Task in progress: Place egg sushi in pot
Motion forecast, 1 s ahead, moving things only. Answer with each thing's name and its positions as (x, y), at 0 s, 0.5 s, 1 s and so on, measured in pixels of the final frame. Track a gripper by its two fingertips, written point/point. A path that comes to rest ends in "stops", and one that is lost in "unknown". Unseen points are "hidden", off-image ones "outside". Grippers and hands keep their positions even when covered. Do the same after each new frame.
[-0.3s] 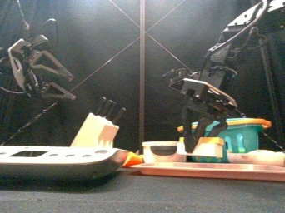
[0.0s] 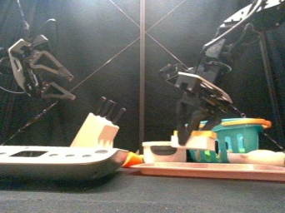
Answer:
egg sushi: (195, 140) (175, 123) (169, 133)
right gripper: (182, 145)/(196, 141) (164, 126)/(176, 123) (159, 136)/(170, 133)

